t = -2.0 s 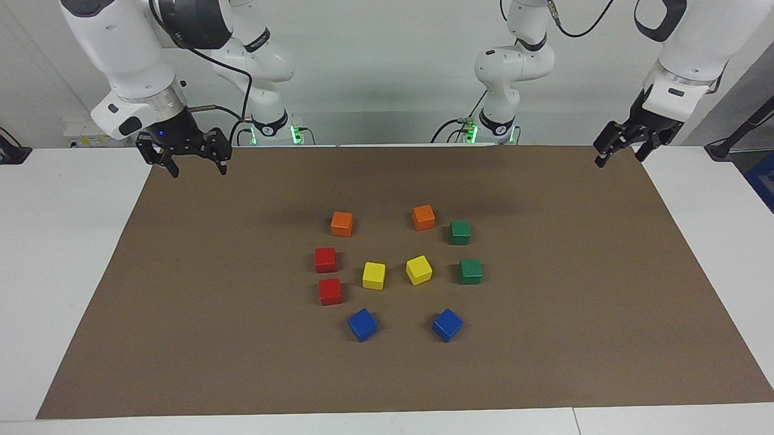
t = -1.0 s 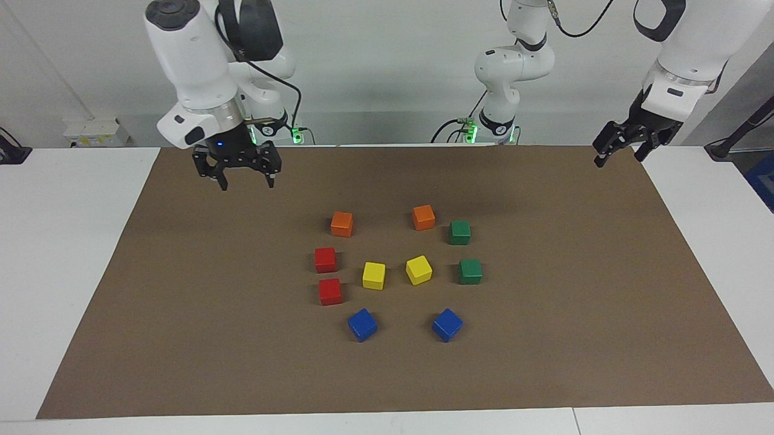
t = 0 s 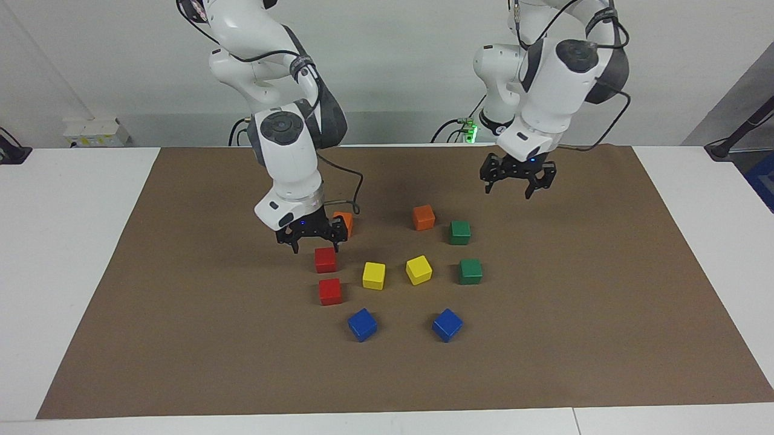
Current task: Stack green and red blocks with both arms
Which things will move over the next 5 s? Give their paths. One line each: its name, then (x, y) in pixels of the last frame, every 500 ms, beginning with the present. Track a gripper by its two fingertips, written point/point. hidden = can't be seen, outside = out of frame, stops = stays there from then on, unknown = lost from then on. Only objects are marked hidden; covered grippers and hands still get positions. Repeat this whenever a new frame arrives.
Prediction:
red block: (325, 260) (325, 260) (325, 260) (325, 260) (323, 261) (290, 266) (249, 272) (214, 277) stops
green block: (460, 232) (460, 232) (460, 232) (460, 232) (460, 232) (460, 232) (477, 226) (499, 220) (587, 194) (606, 210) (587, 227)
robot's left gripper: (489, 192)/(526, 196) (457, 213)/(491, 220) (457, 227)/(489, 233) (453, 235)/(484, 239) (447, 236)/(478, 240) (446, 237)/(473, 240) (450, 239)/(468, 240) (478, 229)/(497, 230) (585, 193)/(605, 194) (593, 217)/(612, 218) (578, 232)/(595, 233)
robot's right gripper: (298, 251)/(335, 250) (299, 255)/(334, 254) (299, 252)/(333, 252) (302, 257)/(335, 257) (312, 257)/(339, 256) (285, 265)/(305, 264) (196, 269)/(219, 267) (198, 274)/(220, 272) (204, 278)/(225, 276) stops

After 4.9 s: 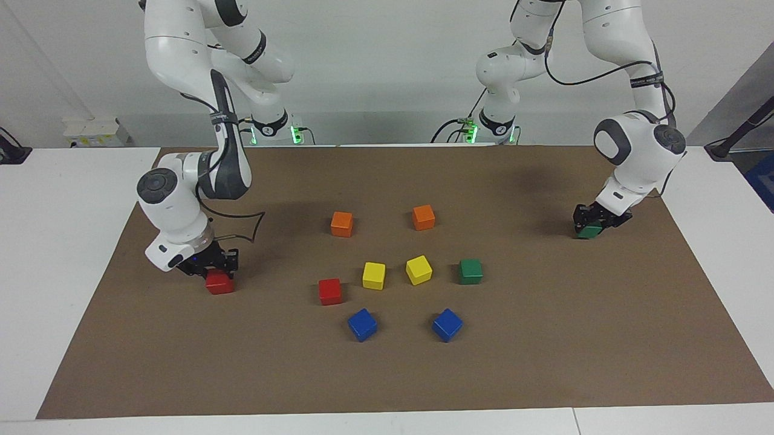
red block: (330, 291) (330, 291) (330, 291) (330, 291) (330, 291) (330, 291) (330, 291) (327, 290) (287, 266) (200, 259) (207, 267)
green block: (470, 271) (470, 271) (470, 271) (470, 271) (470, 271) (470, 271) (470, 271) (470, 271) (472, 272) (494, 260) (572, 228)
robot's left gripper: (580, 231)/(597, 232) (577, 234)/(594, 233) (575, 233)/(601, 234) (572, 233)/(607, 235) (500, 254)/(536, 255) (466, 276)/(501, 279) (461, 274)/(495, 278) (456, 274)/(489, 278) (461, 276)/(481, 278) (479, 264)/(499, 265) (582, 211)/(604, 212)
robot's right gripper: (209, 279)/(230, 277) (200, 278)/(235, 274) (198, 253)/(240, 251) (300, 260)/(338, 254) (311, 284)/(348, 279) (308, 289)/(344, 285) (312, 293)/(348, 289) (317, 297)/(345, 295) (276, 268)/(299, 267) (187, 264)/(210, 262) (204, 277)/(227, 274)

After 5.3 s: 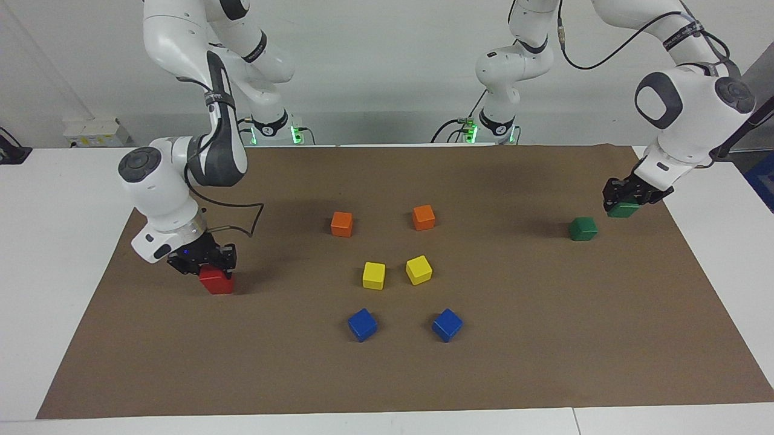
green block: (623, 207) (603, 214) (598, 216) stops
robot's left gripper: (608, 209)/(629, 209) (590, 218)/(609, 219) (585, 220)/(604, 220) (585, 222)/(603, 222) (584, 224)/(602, 224) (584, 224)/(603, 225) (579, 221)/(610, 221) (621, 195)/(657, 195) (627, 174)/(664, 170) (602, 169)/(640, 167) (609, 158)/(648, 155)

